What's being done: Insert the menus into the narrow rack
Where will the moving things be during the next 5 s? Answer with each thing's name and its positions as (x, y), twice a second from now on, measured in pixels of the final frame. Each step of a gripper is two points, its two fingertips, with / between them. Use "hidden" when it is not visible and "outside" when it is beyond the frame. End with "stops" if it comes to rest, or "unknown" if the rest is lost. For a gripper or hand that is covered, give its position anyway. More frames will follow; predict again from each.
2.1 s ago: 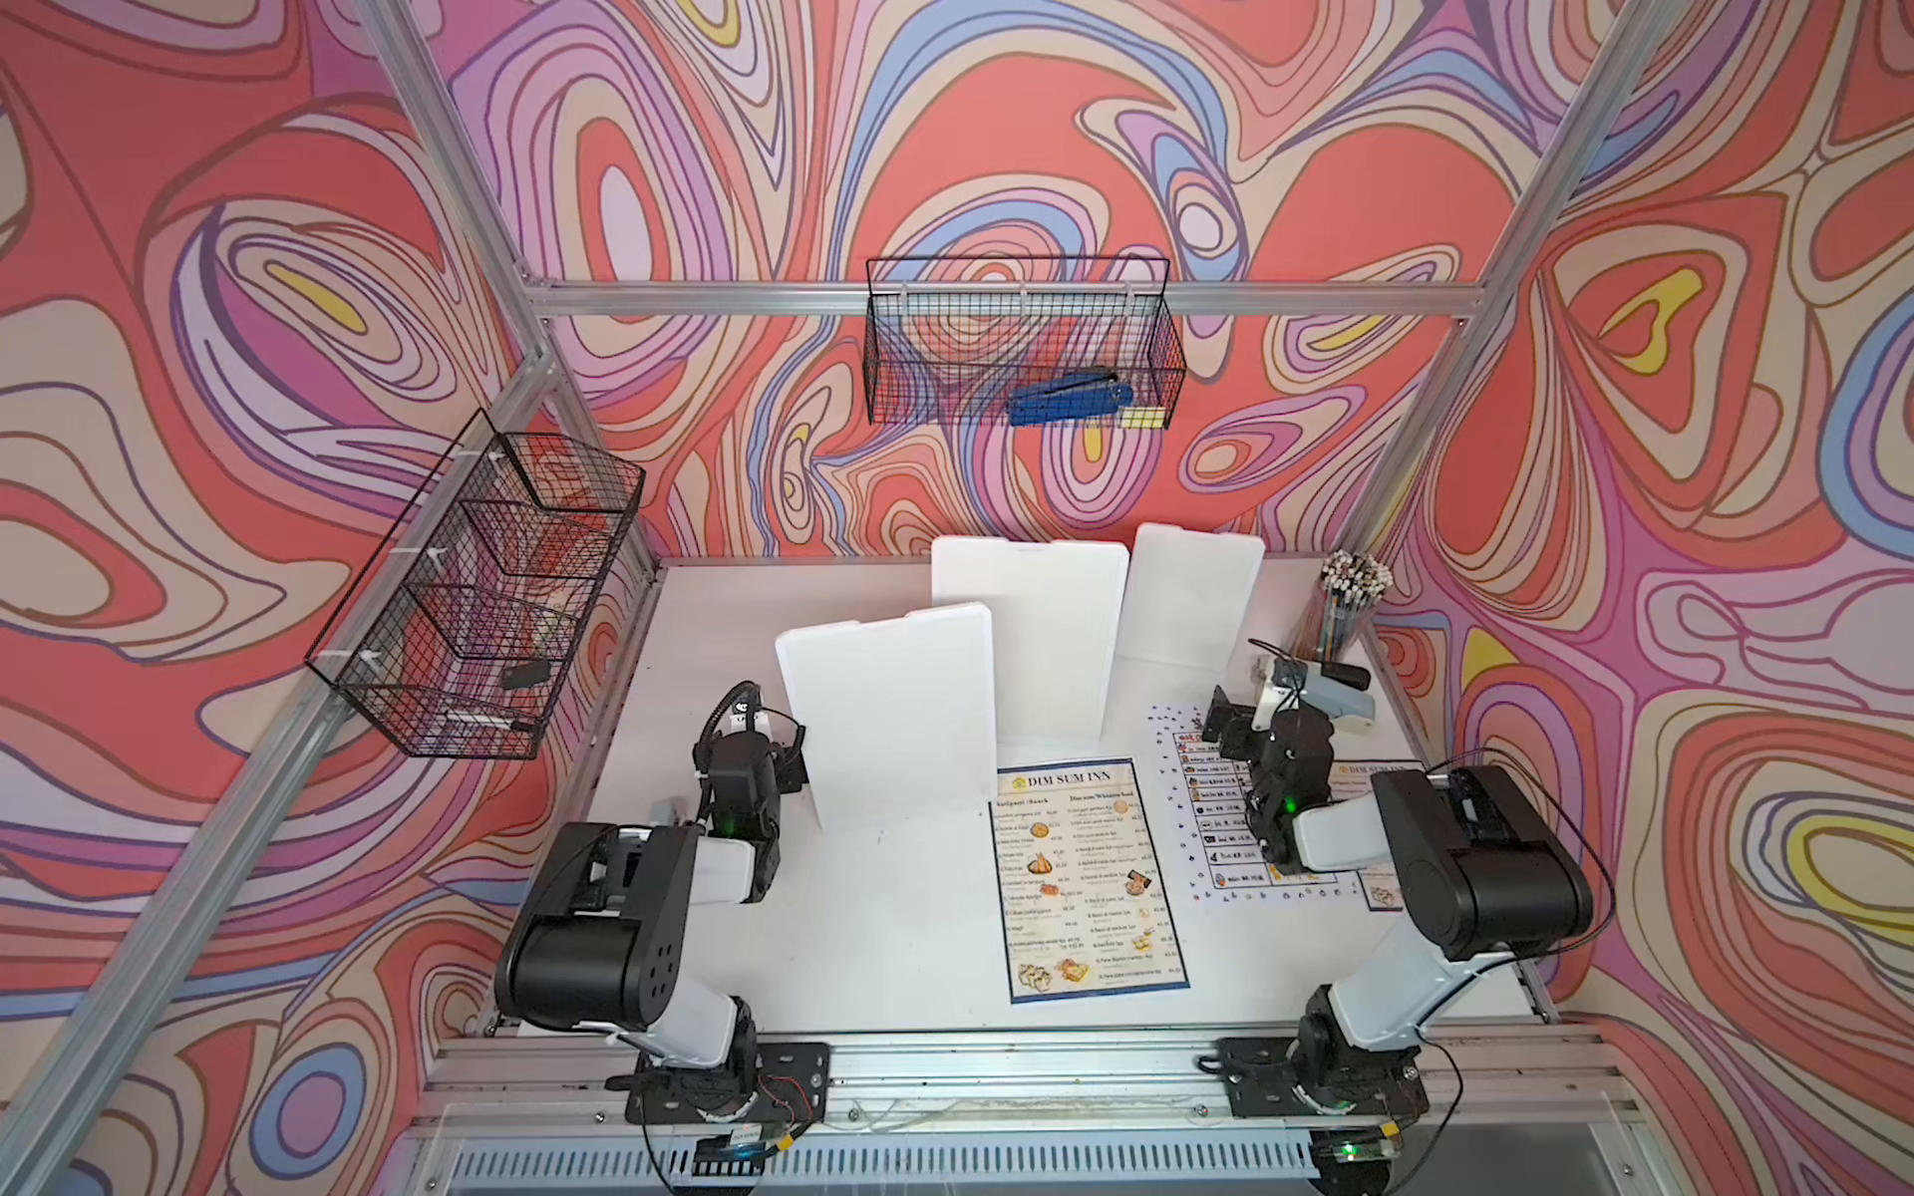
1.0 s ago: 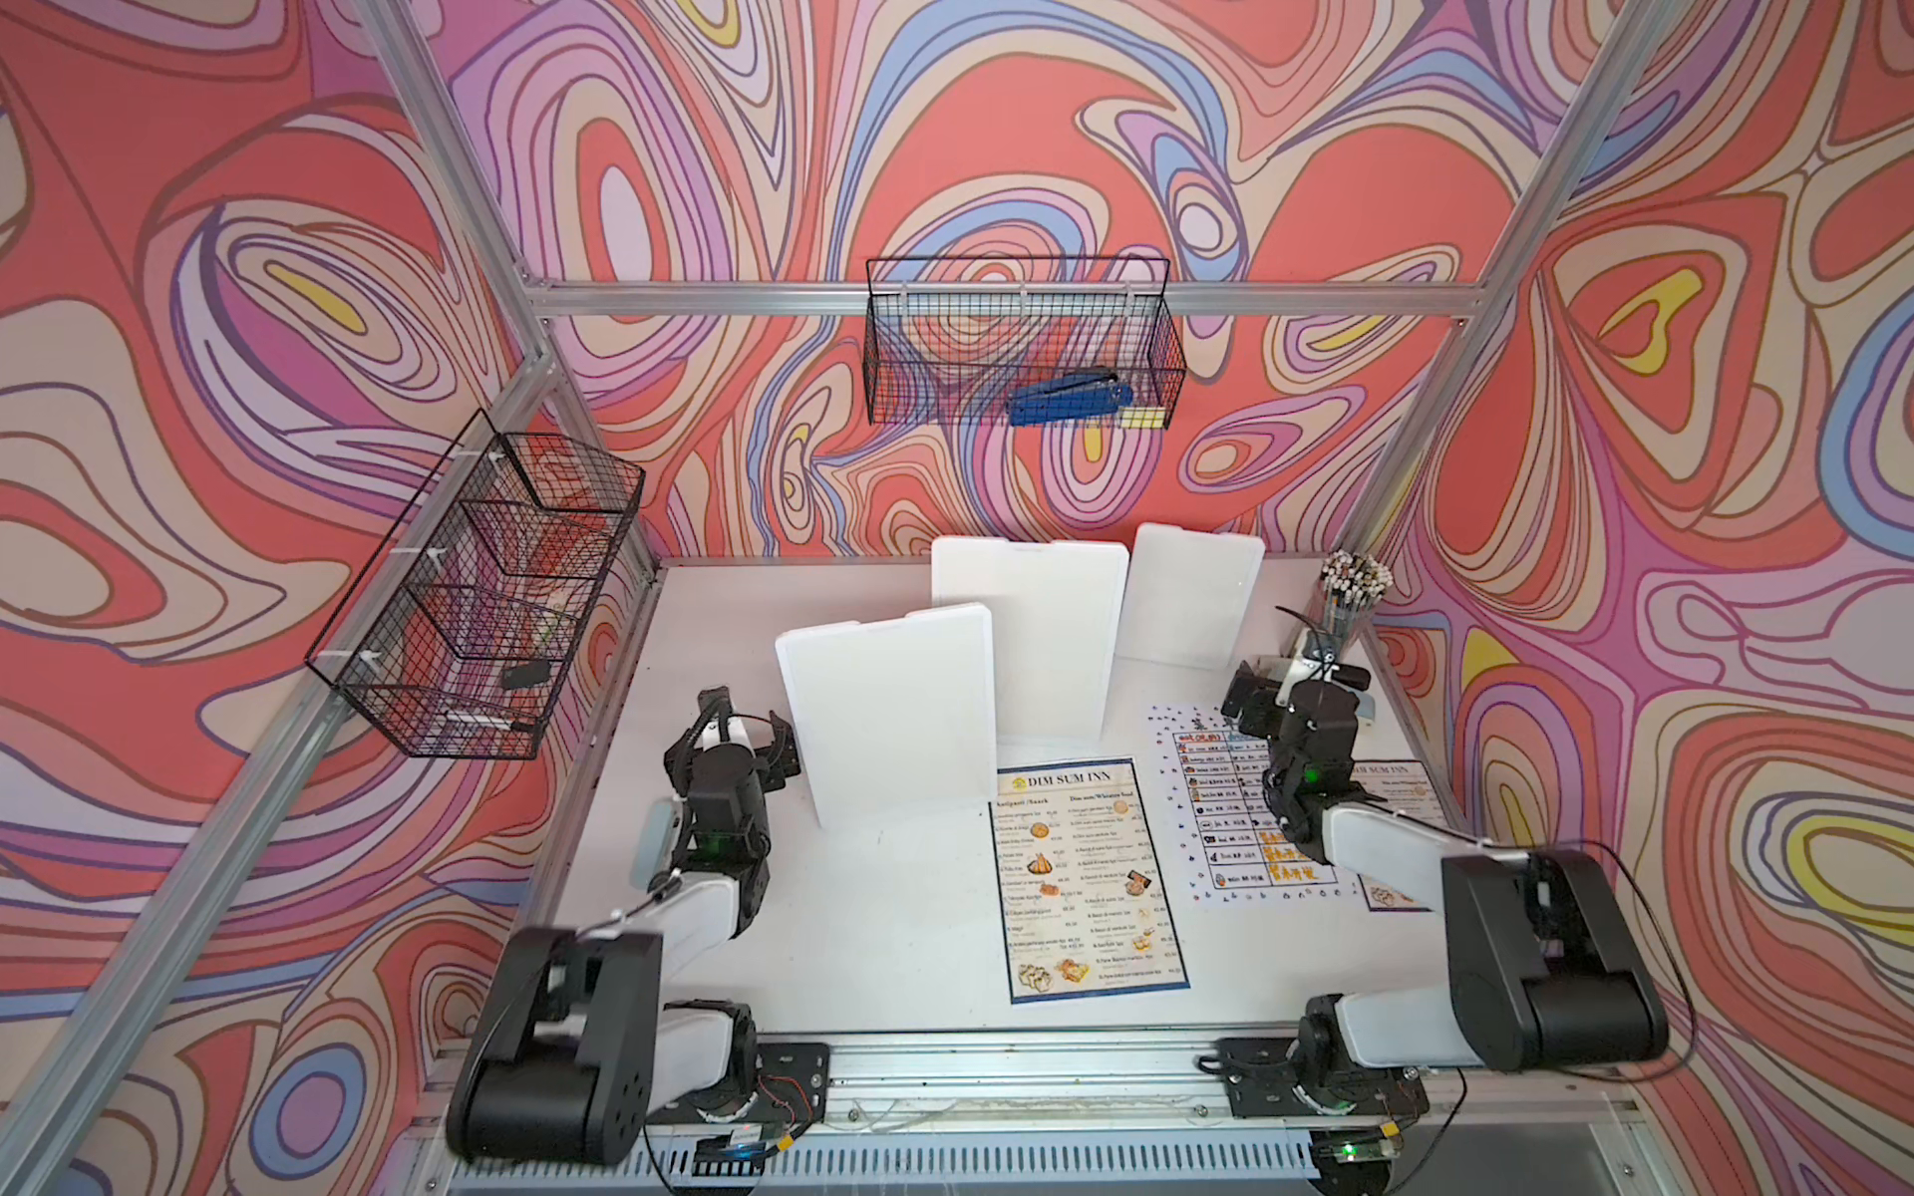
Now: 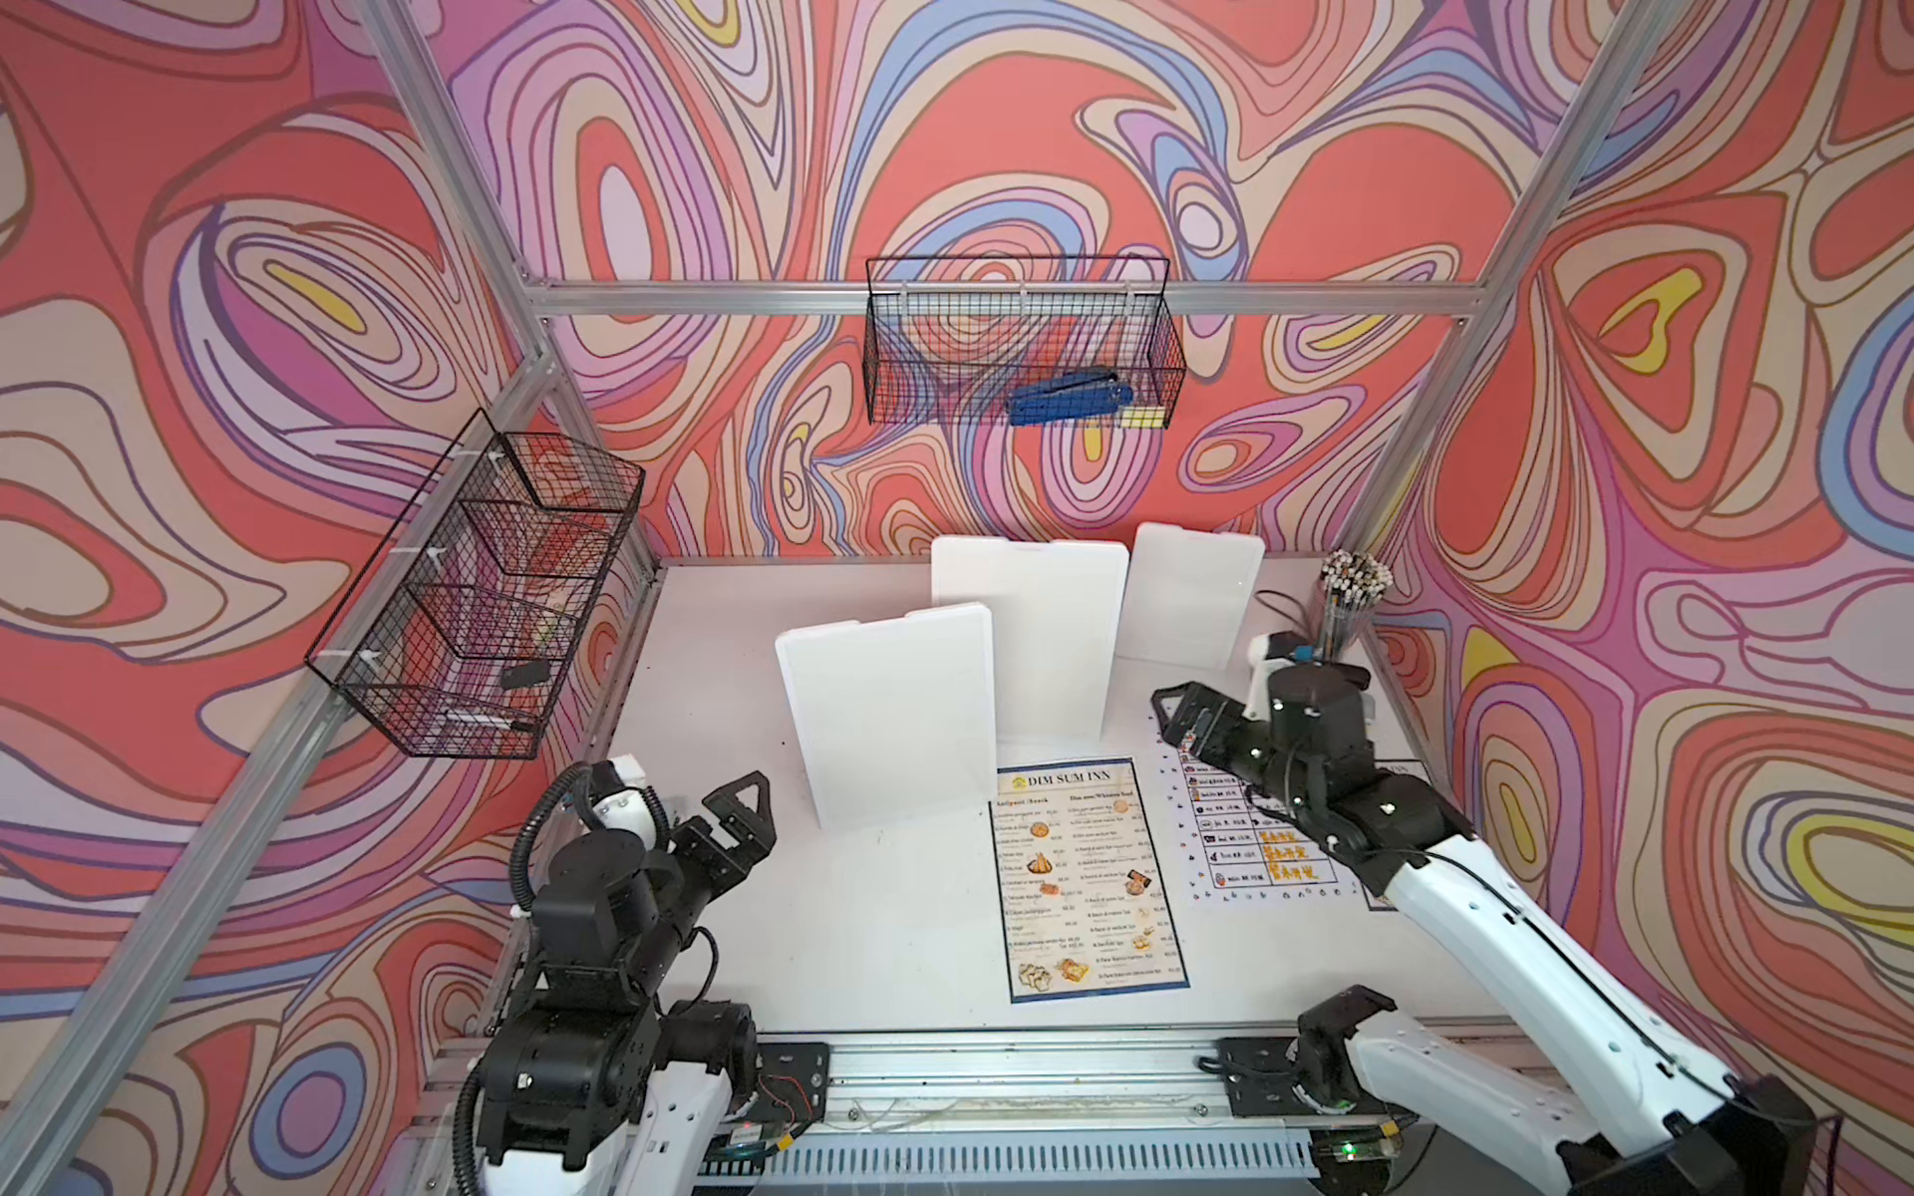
robot's left gripper: (705, 818)/(762, 776) (771, 867)/(817, 830) (768, 789)/(827, 758) (793, 714)/(853, 699) (816, 702)/(872, 691) (772, 713)/(843, 691) (747, 777)/(815, 739) (890, 855)/(958, 849) (970, 866)/(1032, 861) (994, 863)/(1045, 859) (1021, 854)/(1066, 850)
robot's right gripper: (1155, 697)/(1216, 725) (1107, 781)/(1177, 794) (1109, 781)/(1177, 797) (1115, 782)/(1180, 799) (1114, 786)/(1180, 804) (1126, 790)/(1189, 811) (1131, 822)/(1186, 841) (1116, 814)/(1168, 830) (1125, 823)/(1179, 840) (1116, 829)/(1168, 843) (1109, 824)/(1161, 839)

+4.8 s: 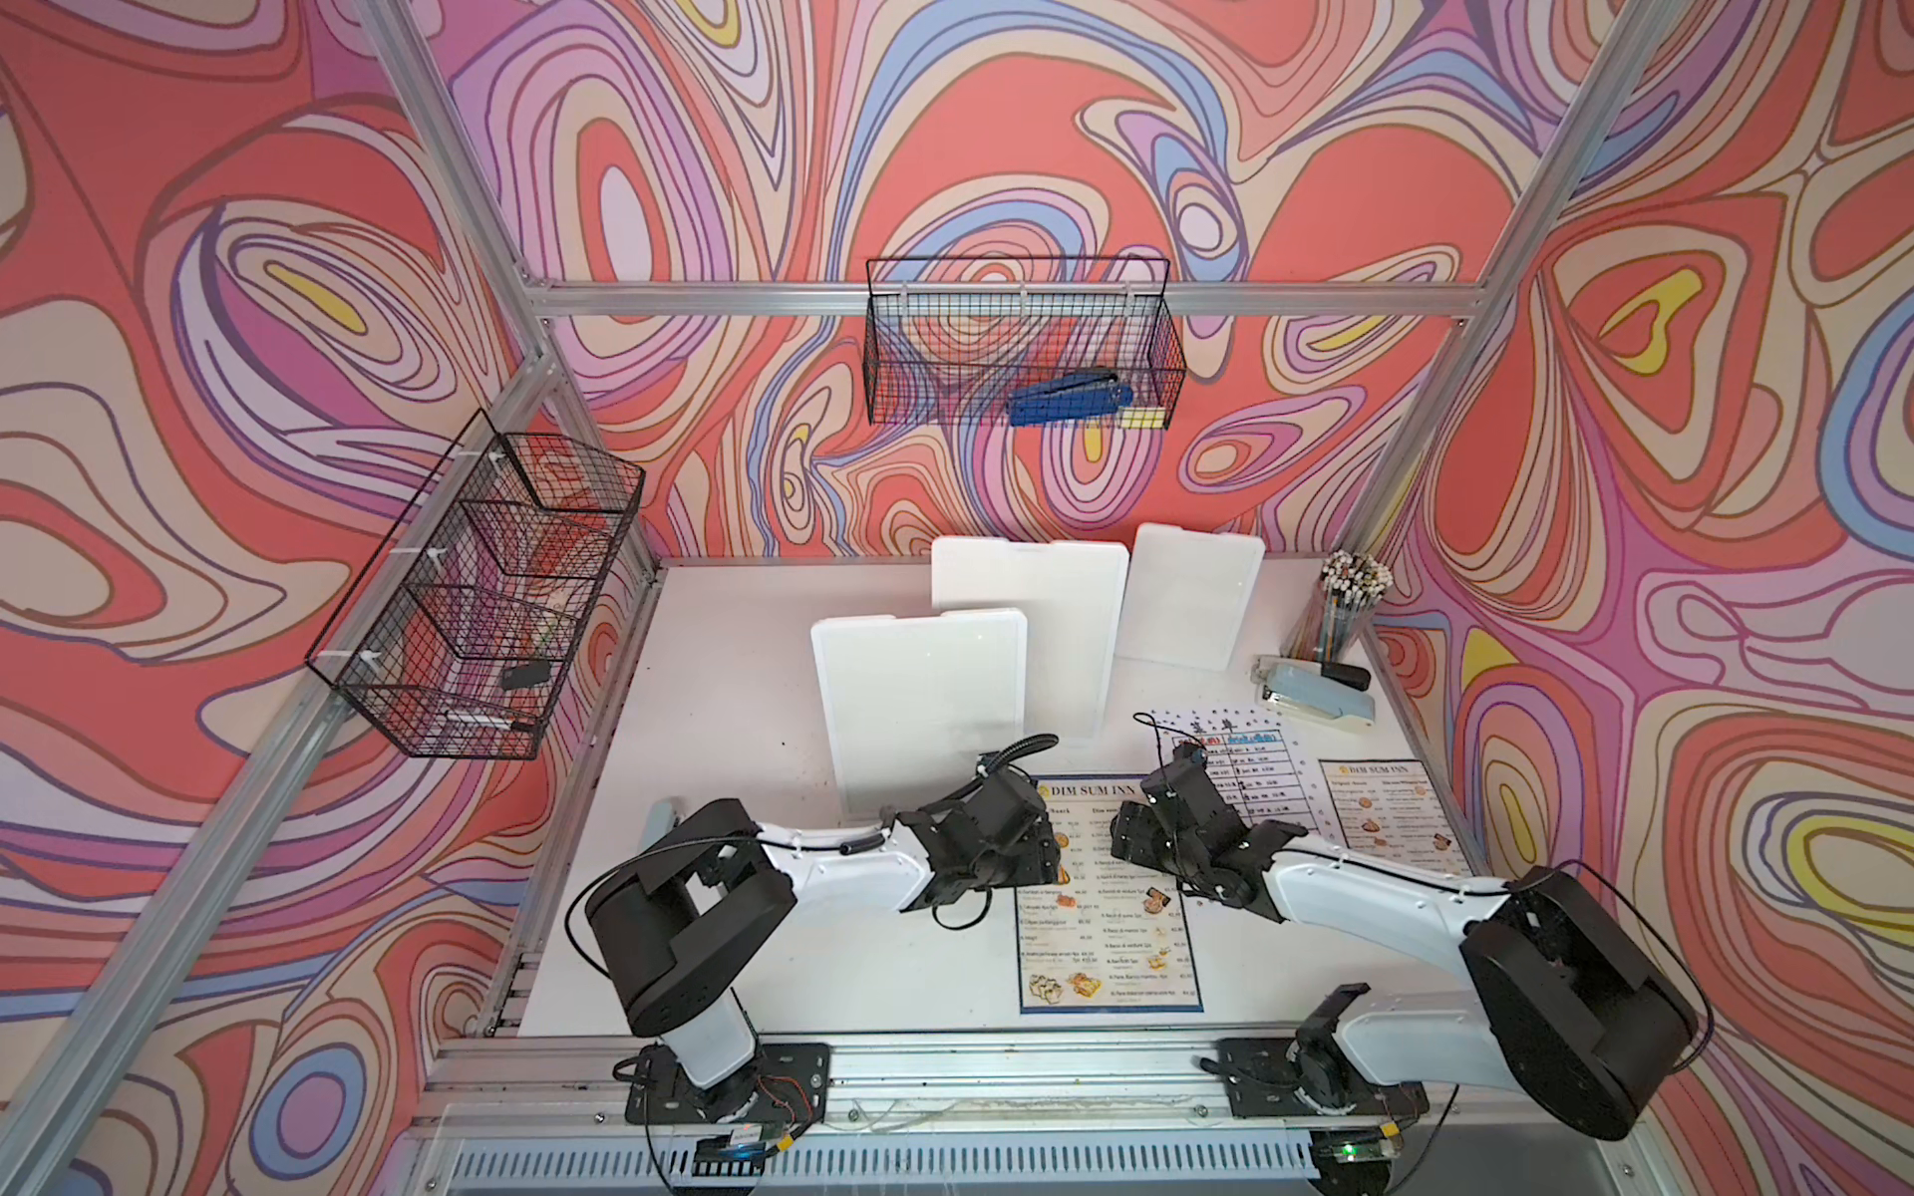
Dim Sum Inn menu: (1101, 891) (1092, 882) (1097, 891) (1097, 897) (1095, 900) (1087, 898) (1075, 889) (1062, 842) (1049, 740) (1062, 668) (1092, 614)
robot's left gripper: (1008, 858)/(1059, 853) (1032, 852)/(1070, 848) (1038, 855)/(1060, 853) (1037, 863)/(1055, 861) (1041, 858)/(1050, 858) (1031, 857)/(1044, 856) (1037, 855)/(1039, 855) (1034, 826)/(1035, 826) (1029, 757)/(1031, 758) (1013, 608)/(1014, 610) (1030, 558)/(1031, 561)
robot's right gripper: (1113, 826)/(1165, 840) (1102, 822)/(1151, 836) (1106, 830)/(1154, 844) (1117, 831)/(1167, 846) (1118, 835)/(1168, 850) (1119, 836)/(1168, 851) (1117, 831)/(1167, 846) (1126, 816)/(1174, 829) (1124, 795)/(1166, 784) (1133, 693)/(1162, 659) (1183, 622)/(1178, 573)

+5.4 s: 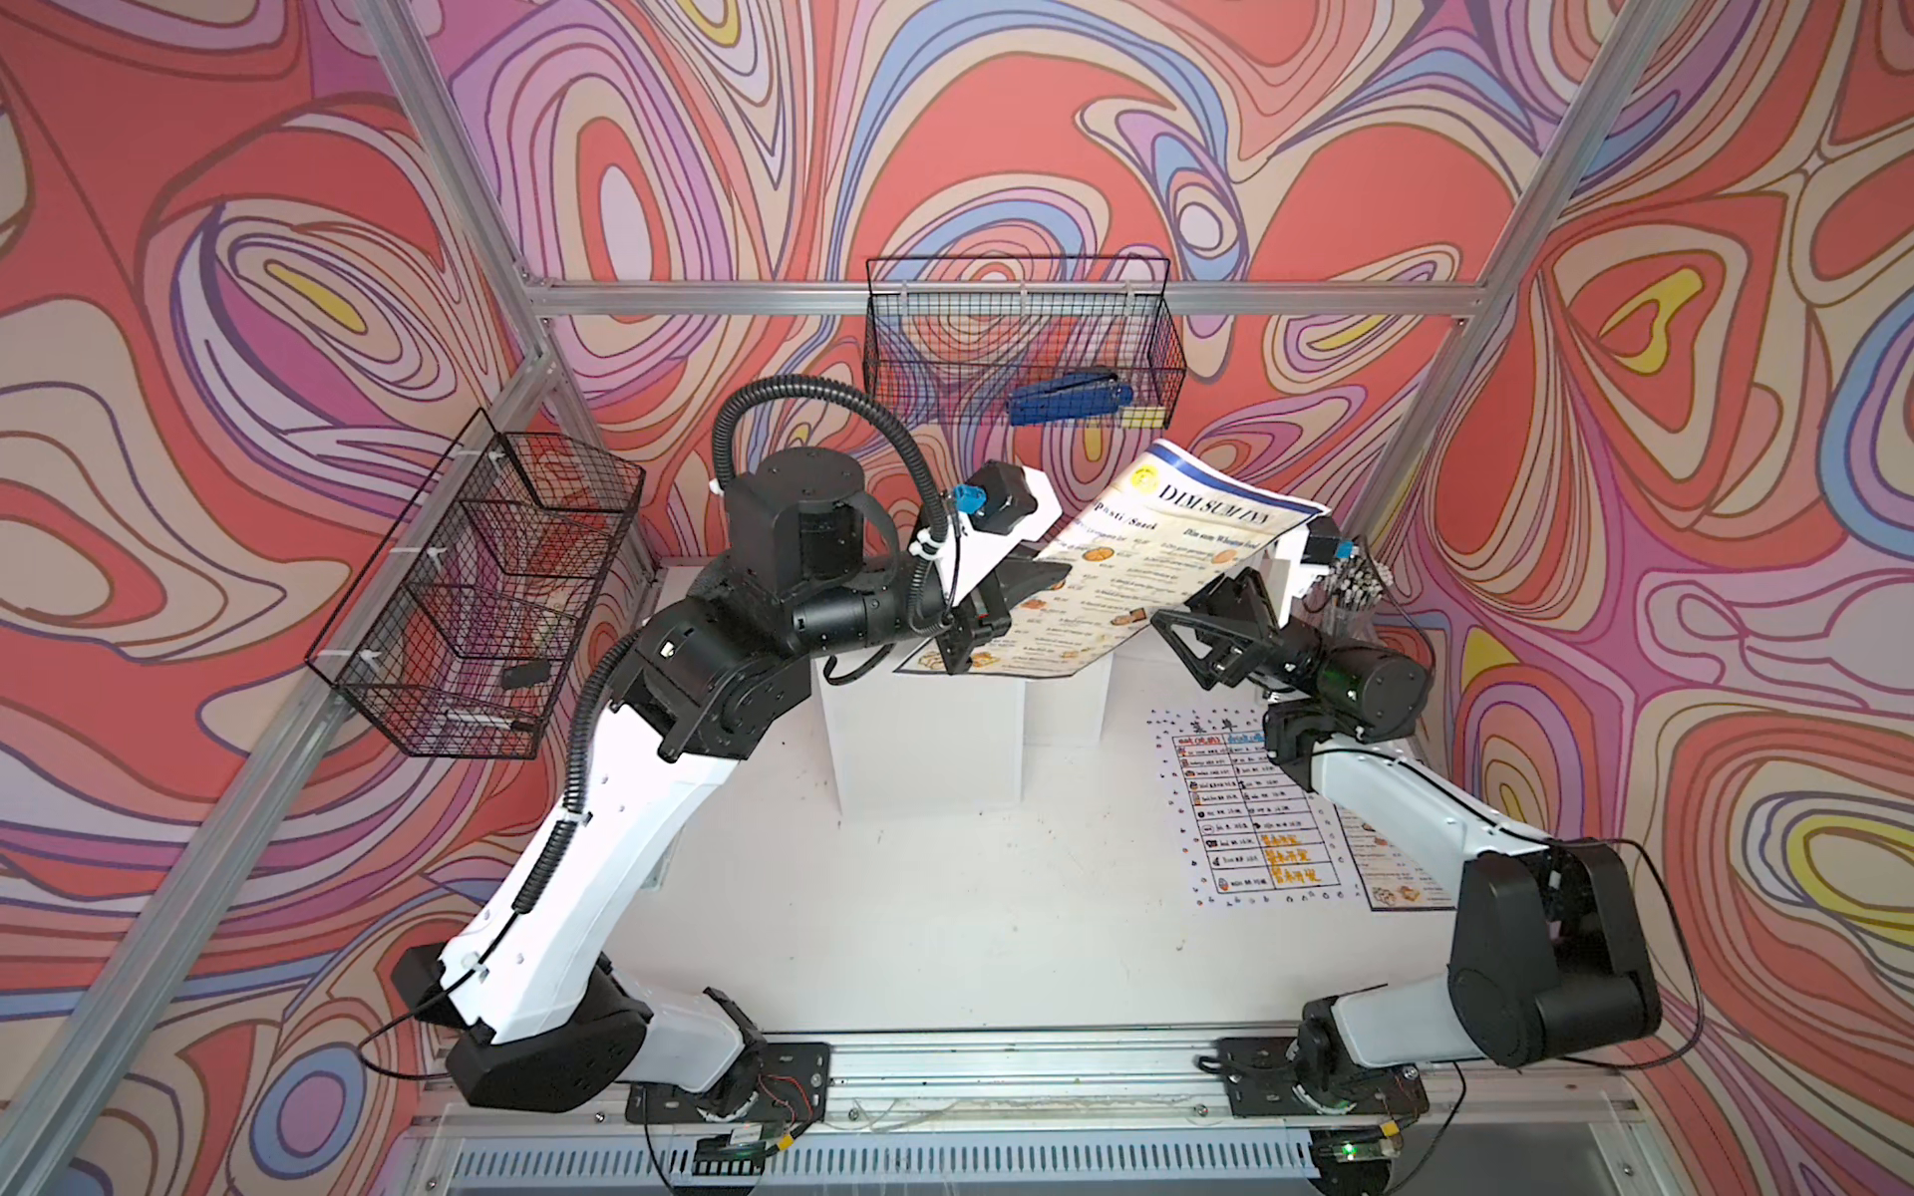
Dim Sum Inn menu: (1115, 571) (1110, 574) (1137, 541) (1117, 530) (1097, 518) (1070, 520) (1007, 523) (989, 471) (999, 431) (996, 443) (979, 479)
robot's left gripper: (1068, 567)/(1069, 569) (1071, 576)/(1072, 579) (992, 517)/(1025, 572) (991, 526)/(1010, 563) (998, 531)/(1002, 538) (974, 516)/(975, 518) (952, 447)/(954, 449) (904, 439)/(906, 441) stops
robot's right gripper: (1156, 613)/(1146, 553) (1151, 595)/(1147, 581) (1157, 584)/(1157, 584) (1145, 567)/(1145, 566) (1135, 554)/(1135, 553) (1102, 534)/(1102, 534) (1045, 500)/(1045, 500) (1007, 484)/(1008, 482) (1081, 452)/(1087, 437) (1091, 458)/(1092, 436) (1056, 461)/(1056, 460)

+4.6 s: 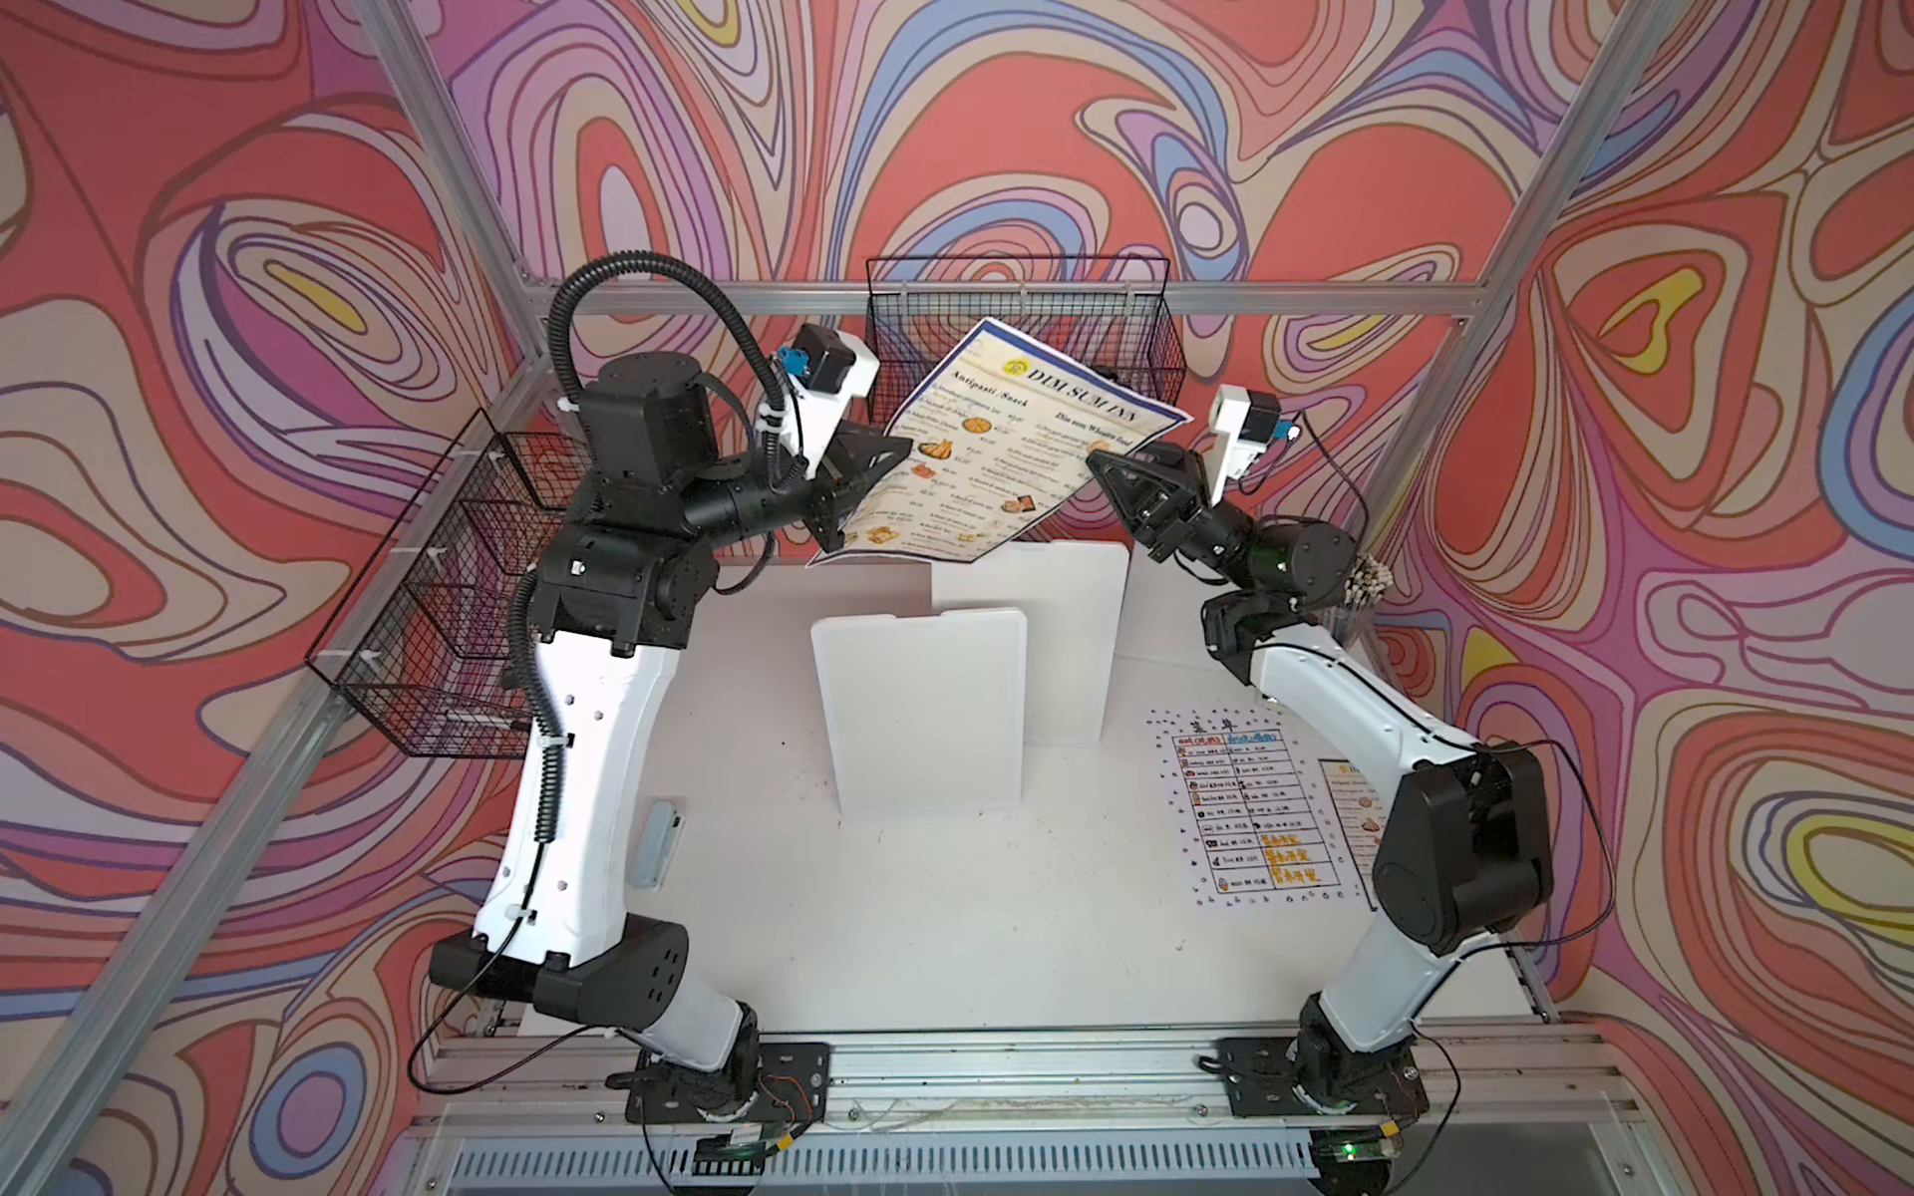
Dim Sum Inn menu: (996, 446) (975, 487) (972, 463) (967, 465) (961, 466) (955, 463) (949, 447) (957, 437) (970, 443) (972, 443) (969, 419)
robot's left gripper: (910, 443)/(911, 445) (902, 446)/(904, 447) (898, 427)/(900, 428) (903, 429)/(904, 430) (897, 420)/(899, 422) (880, 413)/(883, 416) (861, 413)/(888, 437) (871, 455)/(884, 466) (841, 510)/(857, 523) (847, 497)/(848, 498) (840, 466)/(841, 467)
robot's right gripper: (1092, 456)/(1092, 441) (1047, 463)/(1047, 463) (1044, 440)/(1044, 440) (1032, 451)/(1033, 450) (1027, 445)/(1027, 445) (1039, 433)/(1039, 432) (1042, 435)/(1042, 435) (1047, 432)/(1047, 431) (1051, 437)/(1051, 437) (1056, 434)/(1056, 433) (1061, 424)/(1061, 424)

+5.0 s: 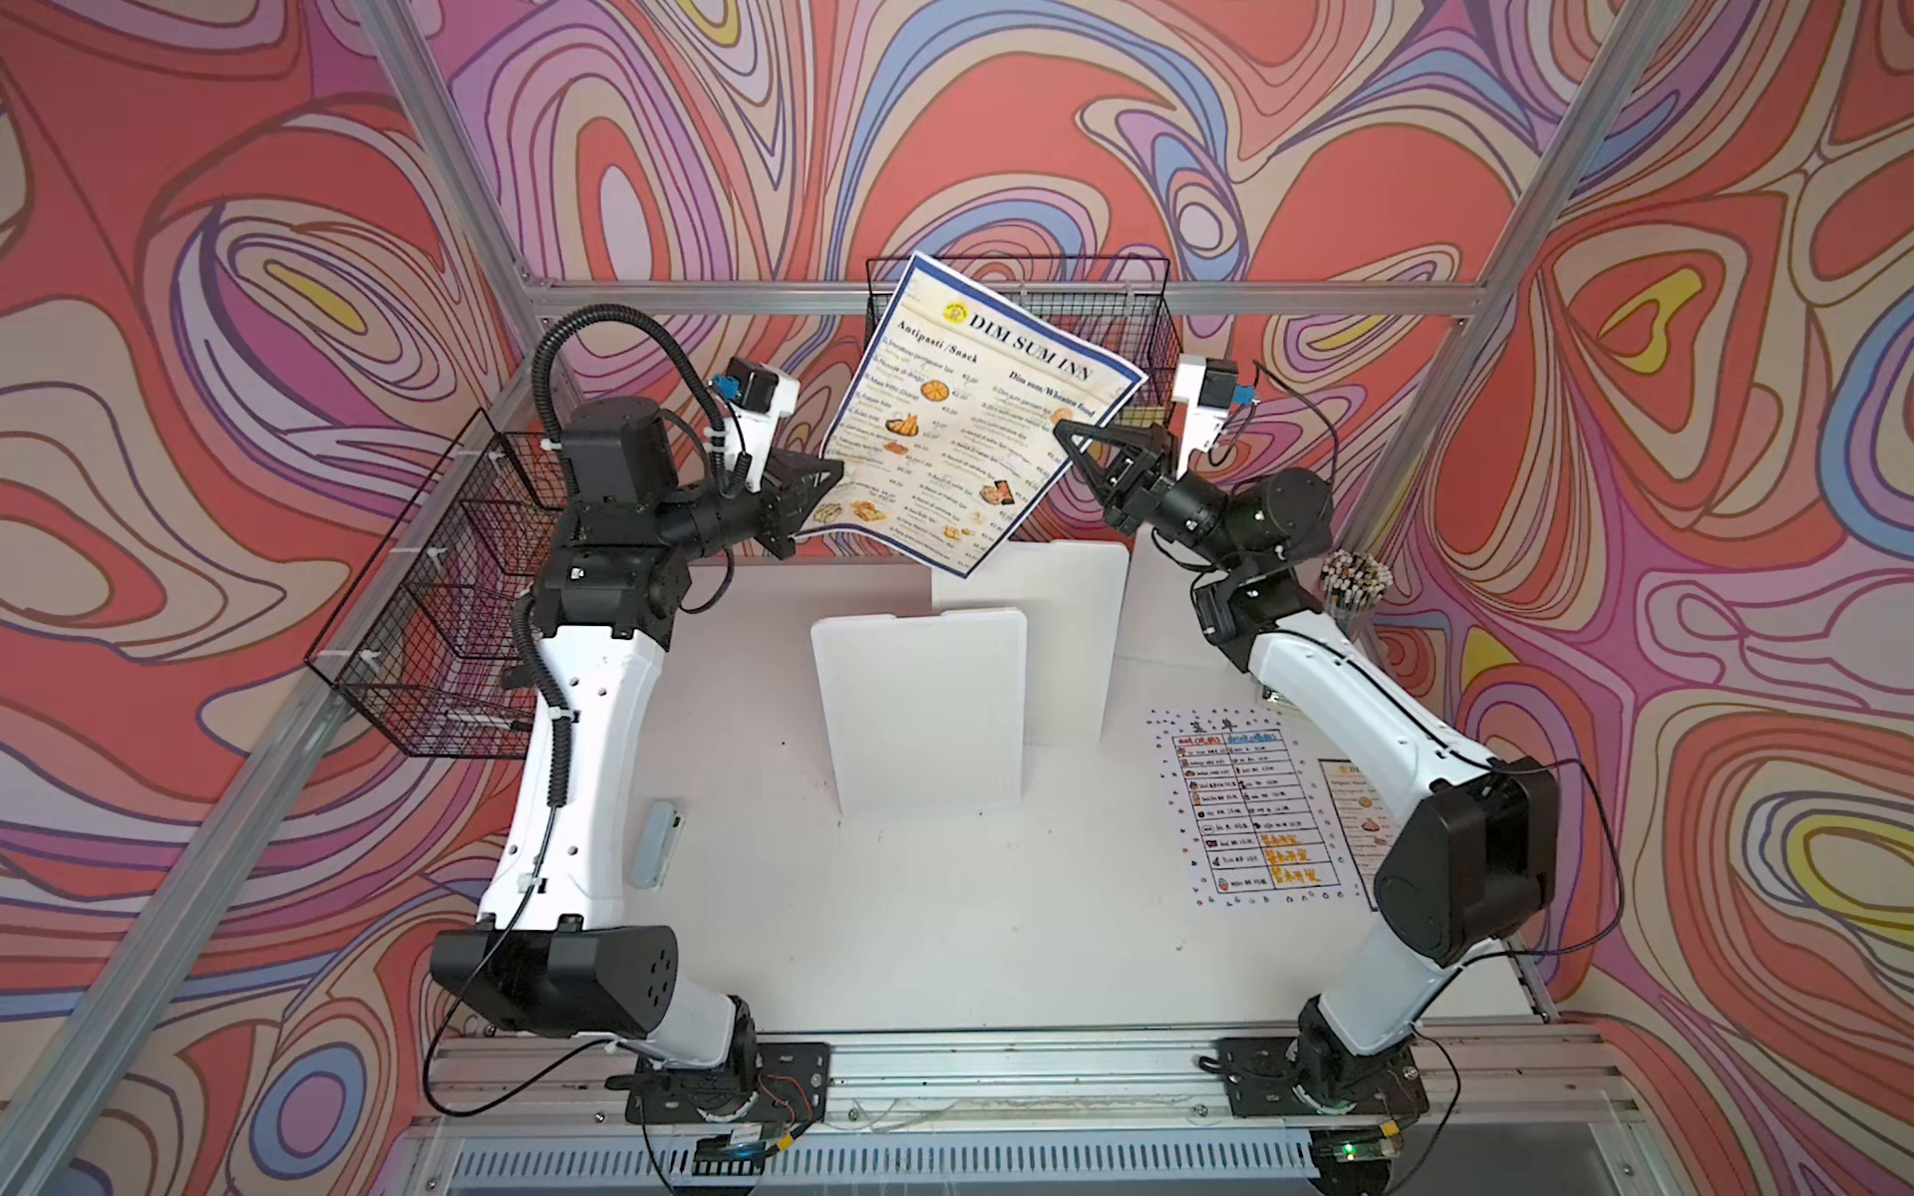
Dim Sum Inn menu: (969, 419) (960, 440) (949, 433) (943, 429) (942, 433) (942, 437) (947, 435) (949, 433) (951, 431) (953, 448) (952, 465)
robot's left gripper: (840, 466)/(841, 467) (835, 471)/(837, 472) (832, 473)/(833, 474) (820, 458)/(821, 458) (821, 460)/(823, 461) (825, 465)/(827, 465) (829, 462)/(831, 462) (831, 467)/(833, 468) (839, 455)/(841, 456) (846, 472)/(848, 472) (822, 504)/(871, 516)
robot's right gripper: (1061, 424)/(1061, 424) (1051, 432)/(1051, 432) (1041, 433)/(1041, 433) (1031, 428)/(1031, 428) (1029, 434)/(1030, 434) (1028, 440)/(1028, 440) (1031, 446)/(1031, 446) (1032, 448)/(1032, 448) (1038, 437)/(1039, 437) (1039, 442)/(1039, 442) (1030, 473)/(1030, 473)

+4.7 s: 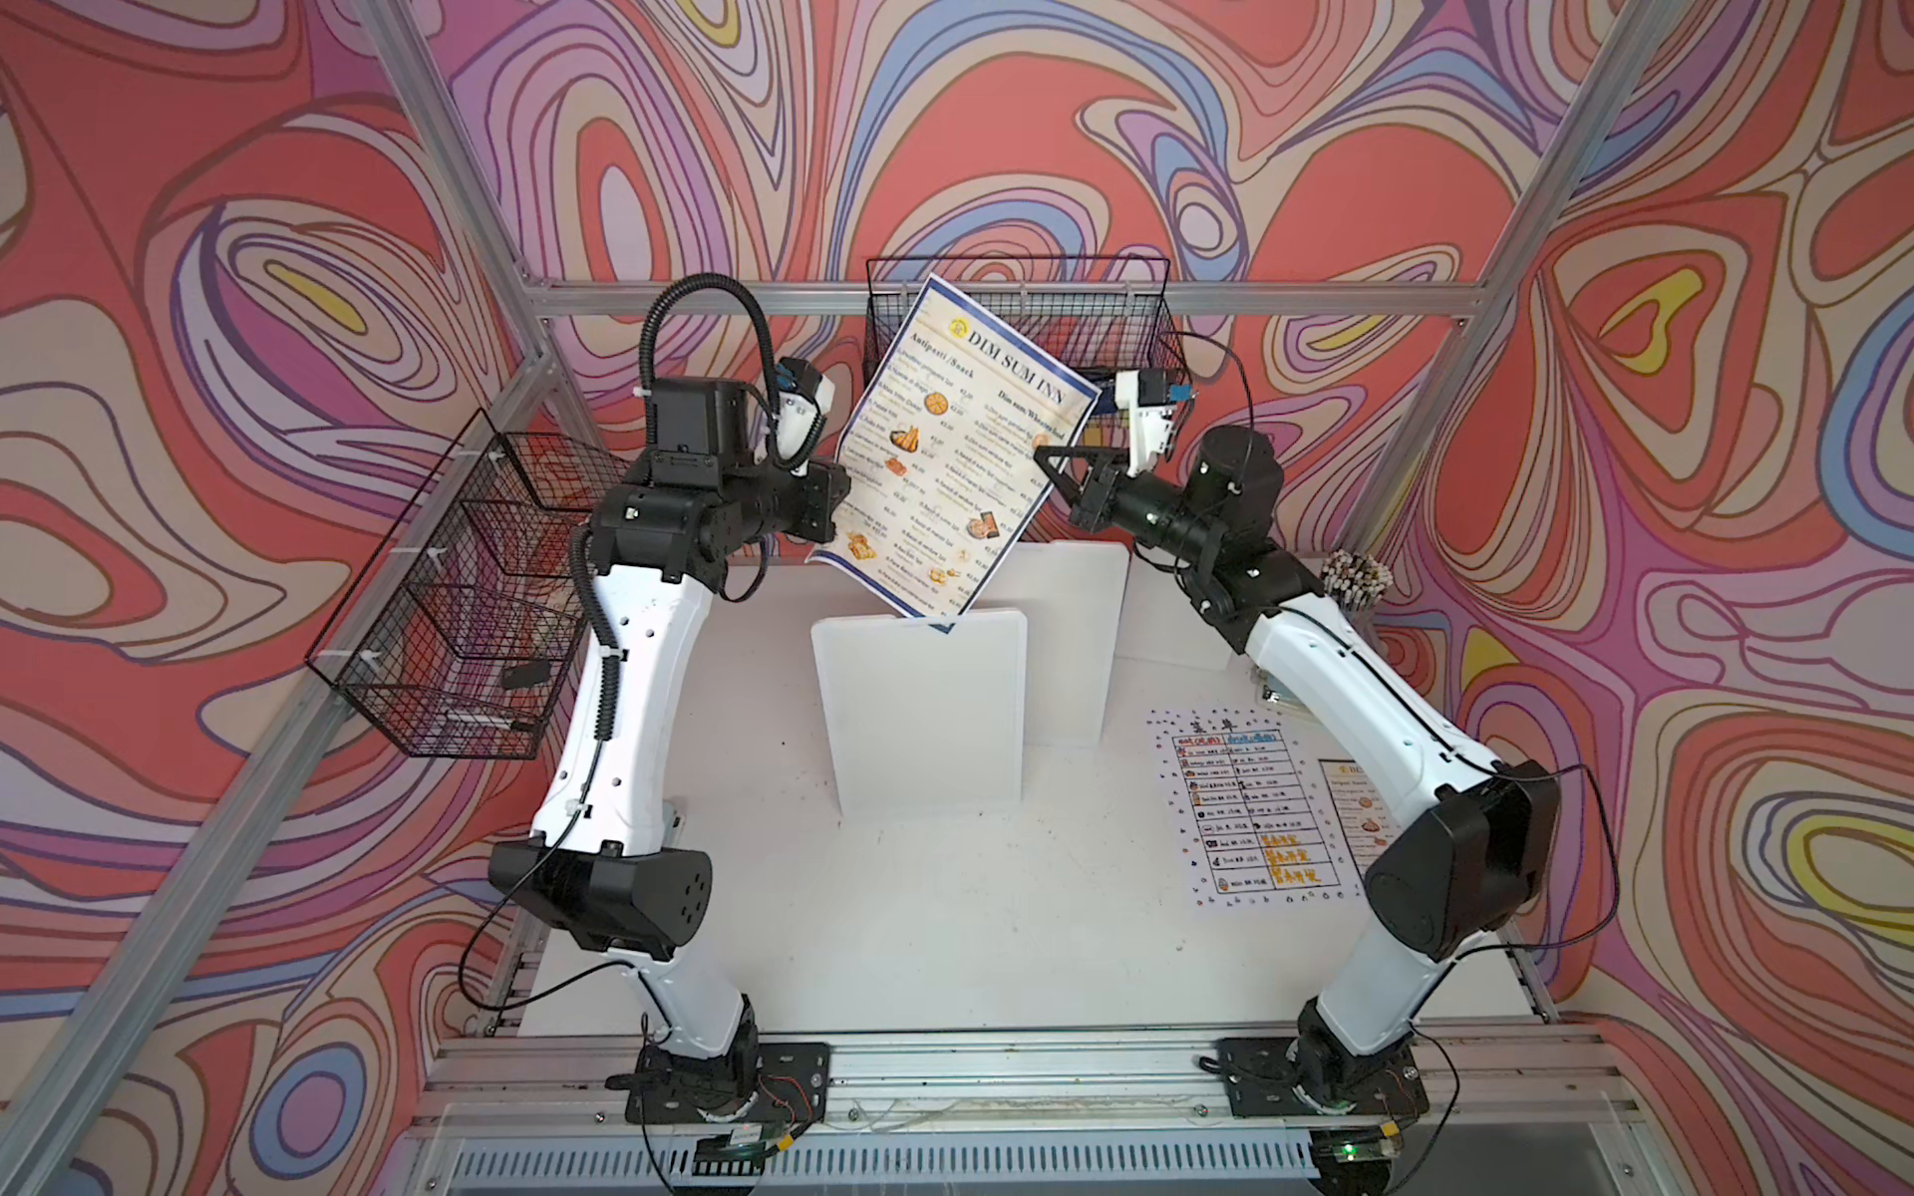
robot's left gripper: (849, 484)/(851, 485) (792, 488)/(858, 504) (782, 485)/(853, 499) (779, 483)/(849, 497) (779, 487)/(849, 501) (806, 505)/(865, 523) (826, 521)/(865, 537) (856, 534)/(860, 536) (852, 531)/(853, 532) (822, 521)/(846, 528) (813, 529)/(852, 543)

